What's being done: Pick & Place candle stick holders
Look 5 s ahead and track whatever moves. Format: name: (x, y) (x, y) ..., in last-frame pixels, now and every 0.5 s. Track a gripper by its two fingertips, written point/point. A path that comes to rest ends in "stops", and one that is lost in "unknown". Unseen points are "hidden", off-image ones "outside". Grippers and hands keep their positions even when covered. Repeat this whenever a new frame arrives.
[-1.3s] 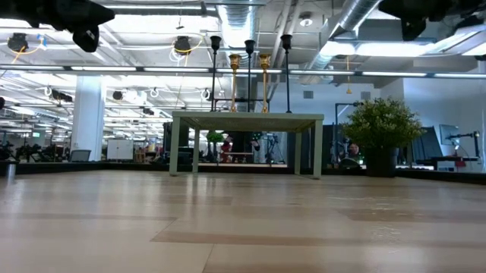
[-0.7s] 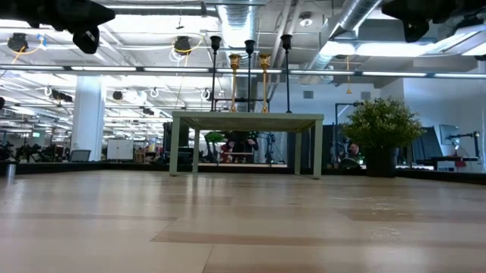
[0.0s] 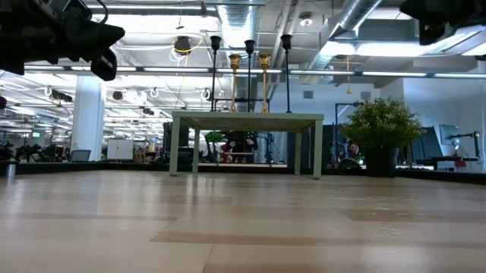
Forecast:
robot's left gripper: (123, 34)/(123, 34) (121, 28)/(121, 28) (118, 25)/(118, 25) (118, 25)/(118, 25) (118, 25)/(117, 25) (118, 25)/(117, 25) (118, 25)/(117, 25) (112, 18)/(112, 18) (133, 61)/(133, 61) (133, 70)/(132, 69) (133, 69)/(133, 69)
robot's right gripper: (400, 9)/(400, 9) (400, 17)/(400, 17) (385, 47)/(385, 47) (381, 75)/(381, 75) stops

